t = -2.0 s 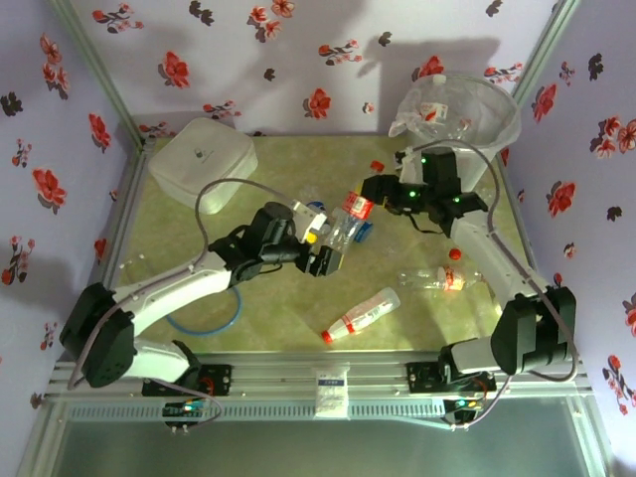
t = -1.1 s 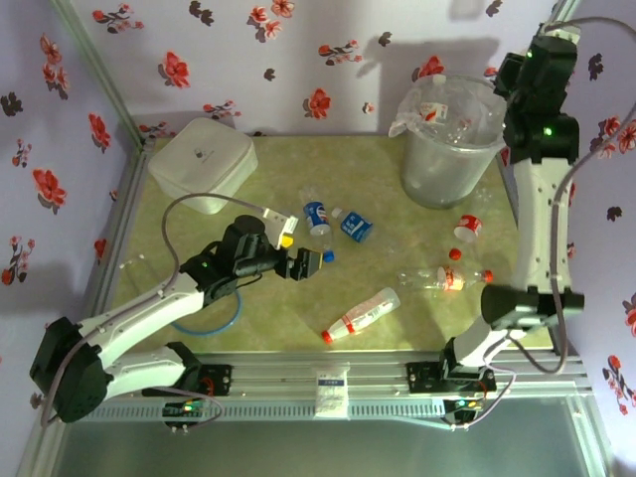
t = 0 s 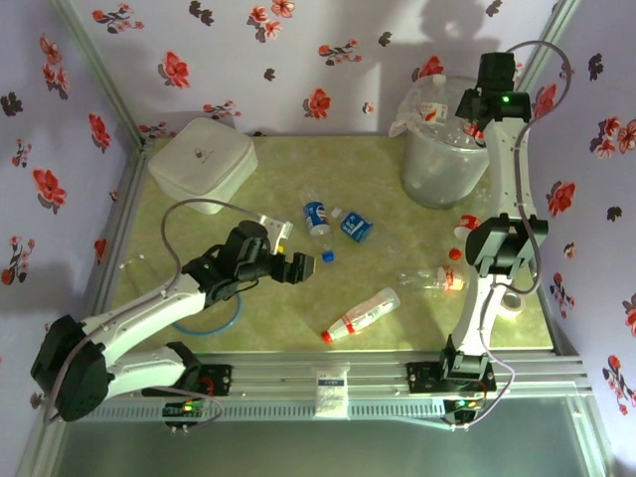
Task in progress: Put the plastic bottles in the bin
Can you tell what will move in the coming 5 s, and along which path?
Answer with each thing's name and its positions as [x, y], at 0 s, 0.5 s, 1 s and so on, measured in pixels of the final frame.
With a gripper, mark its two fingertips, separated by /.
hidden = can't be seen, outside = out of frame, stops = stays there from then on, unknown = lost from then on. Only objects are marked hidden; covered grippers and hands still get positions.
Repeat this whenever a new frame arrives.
Pepsi bottle with blue cap: [317, 224] [317, 224] [317, 224] [315, 222] [312, 222] [302, 219] [319, 220] [330, 221] [336, 215] [363, 186] [422, 156]
robot's left gripper: [284, 250]/[312, 259] [284, 250]/[314, 258] [293, 238]/[324, 236] [300, 235]/[325, 229] [306, 234]/[322, 230] [291, 229]/[305, 227] [299, 240]/[311, 242] [313, 237]/[322, 240] [315, 237]/[325, 241] [303, 235]/[328, 245] [302, 235]/[327, 244]
robot's right gripper: [470, 109]/[493, 117] [471, 100]/[500, 111] [443, 113]/[474, 124] [425, 159]/[455, 169] [424, 175]/[453, 184] [401, 177]/[426, 186] [362, 182]/[385, 193] [336, 194]/[356, 206] [337, 195]/[347, 202] [389, 133]/[400, 138] [516, 65]/[534, 73]

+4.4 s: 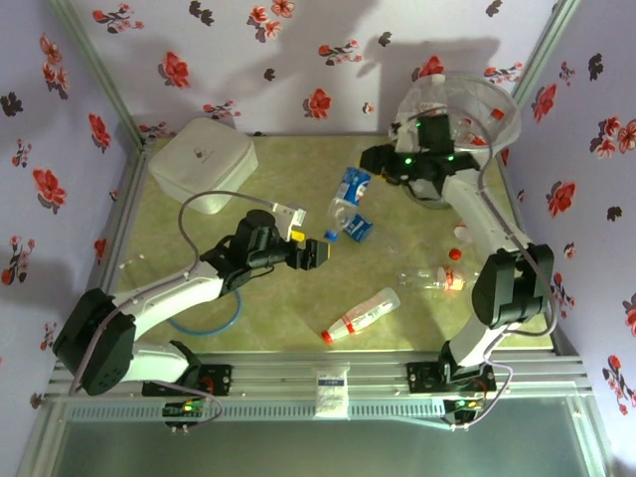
clear bottle with red label and red cap: [474, 145] [474, 145] [474, 145] [468, 153] [450, 162] [430, 164] stops
Pepsi bottle with blue cap: [352, 192] [410, 162] [468, 132] [455, 136] [427, 140] [401, 147] [394, 174] stops
translucent bin with plastic liner: [454, 139] [454, 139] [454, 139] [450, 144] [436, 149] [411, 151] stops
clear bottle with white label and white cap: [432, 119] [432, 119] [432, 119] [430, 121] [420, 121] [400, 126] stops
clear bottle with red cap: [447, 149] [447, 149] [447, 149] [444, 154] [432, 161] [411, 167] stops
robot's left gripper: [305, 236]/[329, 246] [302, 235]/[327, 244] [302, 235]/[327, 244] [301, 238]/[327, 247] [296, 239]/[322, 247] [294, 239]/[320, 247] [293, 242]/[319, 249] [294, 242]/[321, 249] [321, 249]/[345, 264] [341, 285]/[359, 311] [344, 316]/[357, 341]
robot's right gripper: [358, 164]/[368, 170] [494, 69]/[511, 76] [496, 86]/[511, 92] [463, 109]/[477, 113] [430, 122]/[442, 127] [405, 125]/[415, 130] [413, 114]/[443, 124] [399, 123]/[413, 125] [392, 138]/[407, 141] [417, 125]/[452, 133] [418, 156]/[452, 167]

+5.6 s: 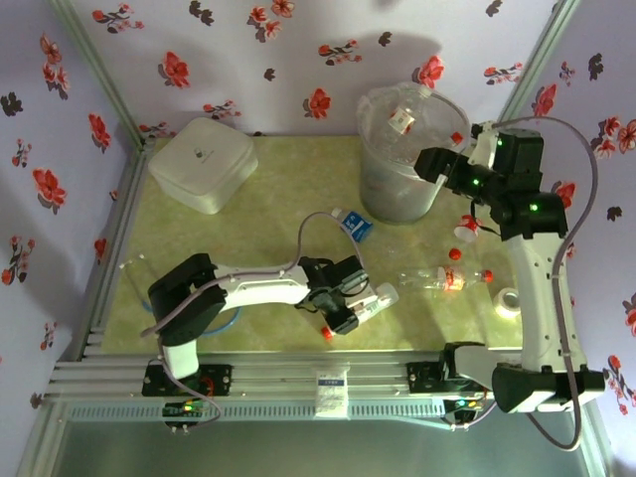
white bottle with red cap: [362, 310] [337, 276] [332, 235] [374, 187] [417, 140] [456, 95] [414, 142] [399, 170] [399, 173] [398, 178] [397, 184]
robot's left gripper: [343, 314]/[350, 325] [316, 276]/[325, 284] [321, 249]/[331, 256] [327, 251]/[336, 258] [316, 240]/[342, 260] [301, 244]/[330, 261] [300, 244]/[329, 261] [301, 246]/[329, 263] [301, 247]/[330, 263] [302, 247]/[330, 263] [303, 239]/[333, 240]
robot's right gripper: [421, 159]/[451, 171] [404, 172]/[428, 184] [357, 194]/[378, 199] [339, 207]/[355, 211] [359, 166]/[372, 167] [461, 75]/[481, 79] [413, 120]/[428, 123] [401, 149]/[417, 155] [421, 110]/[441, 114] [395, 157]/[403, 158] [418, 120]/[443, 124]

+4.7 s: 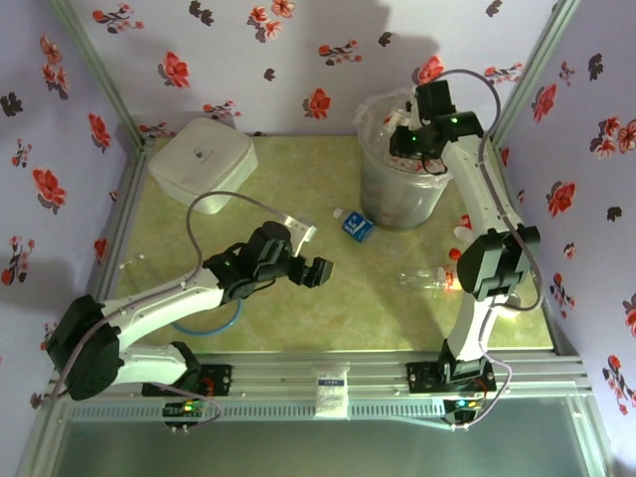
water bottle with blue label and white cap: [369, 235] [369, 235] [369, 235] [370, 235] [372, 232] [374, 230] [365, 226] [351, 222] [338, 217] [342, 210] [343, 214]
robot's left gripper: [301, 247]/[330, 263] [313, 234]/[341, 226] [338, 232]/[354, 211] [352, 234]/[361, 218] [338, 223]/[343, 215] [361, 251]/[377, 230] [374, 260]/[390, 238] [377, 255]/[385, 243] [345, 243]/[355, 237] [328, 235]/[339, 240] [326, 240]/[335, 246]
robot's right gripper: [396, 148]/[407, 150] [424, 128]/[451, 133] [427, 165]/[455, 171] [436, 165]/[464, 173] [434, 166]/[462, 173] [432, 169]/[459, 175] [433, 169]/[461, 174] [434, 169]/[461, 174] [408, 167]/[433, 170] [348, 180]/[373, 179] [346, 178]/[355, 178]

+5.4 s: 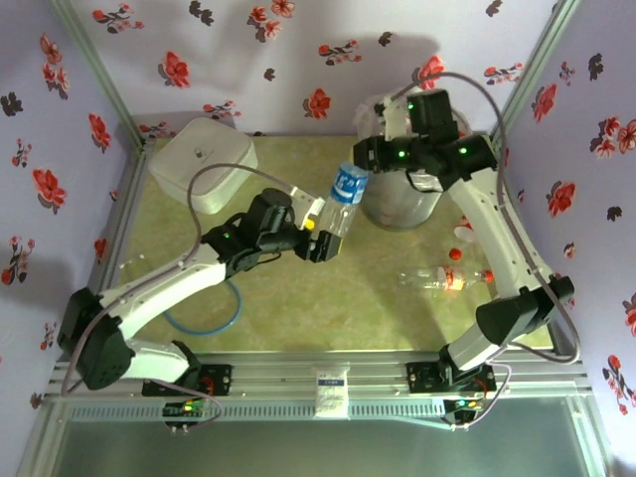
clear bottle with red label and red cap: [427, 167] [430, 165] [429, 163] [416, 155] [400, 145] [385, 140] stops
Pepsi bottle with blue cap: [396, 183] [399, 182] [399, 182] [397, 177] [396, 172] [382, 172] stops
white bottle with red cap: [396, 186] [399, 185] [399, 185] [391, 178] [383, 169] [371, 168] stops
water bottle with blue label and white cap: [346, 195] [446, 104] [430, 116] [409, 118] [384, 121] [376, 120] [386, 85] [383, 98] [379, 133] [381, 149] [385, 155]
translucent bin with plastic liner: [408, 157] [411, 155] [411, 155] [401, 148] [388, 140] [373, 138] stops
clear bottle with white label and white cap: [395, 128] [396, 127] [393, 127] [379, 129] [364, 130] [349, 134] stops
clear bottle with red cap: [413, 170] [416, 167] [416, 166] [403, 155] [389, 143] [369, 139] stops
robot's left gripper: [315, 225]/[339, 239] [291, 223]/[320, 234] [290, 222]/[319, 231] [288, 221]/[317, 229] [287, 224]/[316, 231] [286, 223]/[315, 230] [285, 224]/[314, 230] [286, 217]/[313, 219] [284, 215]/[311, 215] stops
robot's right gripper: [354, 155]/[362, 155] [483, 67]/[495, 70] [450, 76]/[460, 79] [435, 78]/[445, 80] [402, 127]/[411, 129] [386, 142]/[396, 142] [396, 108]/[405, 109] [392, 120]/[401, 120] [382, 129]/[407, 127] [384, 104]/[402, 103] [377, 146]/[391, 145]

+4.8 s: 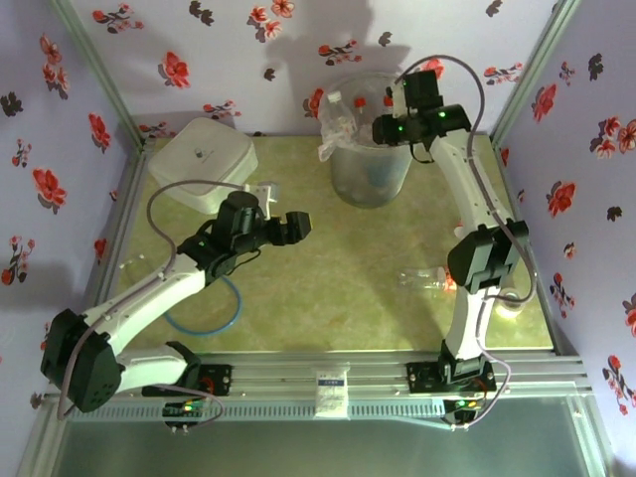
clear bottle with red label and red cap: [382, 140] [387, 144] [392, 148] stops
water bottle with blue label and white cap: [382, 153] [391, 158] [400, 163] stops
clear bottle with red label and red cap: [470, 224] [470, 224] [470, 224] [470, 224] [470, 224] [470, 223] [470, 222] [470, 218] [469, 214] [464, 177] [454, 116]
translucent bin with plastic liner: [372, 138] [377, 143] [383, 147] stops
clear bottle with white label and white cap: [345, 133] [350, 140] [354, 146] stops
robot's left gripper: [282, 219]/[308, 218] [281, 218]/[308, 217] [290, 222]/[319, 224] [301, 226]/[330, 232] [292, 230]/[321, 235] [290, 232]/[319, 237] [291, 233]/[320, 237] [295, 230]/[323, 233] [289, 234]/[317, 236] stops
robot's right gripper: [378, 132]/[393, 131] [374, 133]/[395, 133] [431, 129]/[466, 138] [468, 195]/[503, 216] [465, 212]/[490, 231] [463, 224]/[475, 233] [472, 212]/[481, 219] [455, 219]/[483, 238] [459, 220]/[473, 230] [462, 209]/[475, 218] [451, 137]/[463, 145]

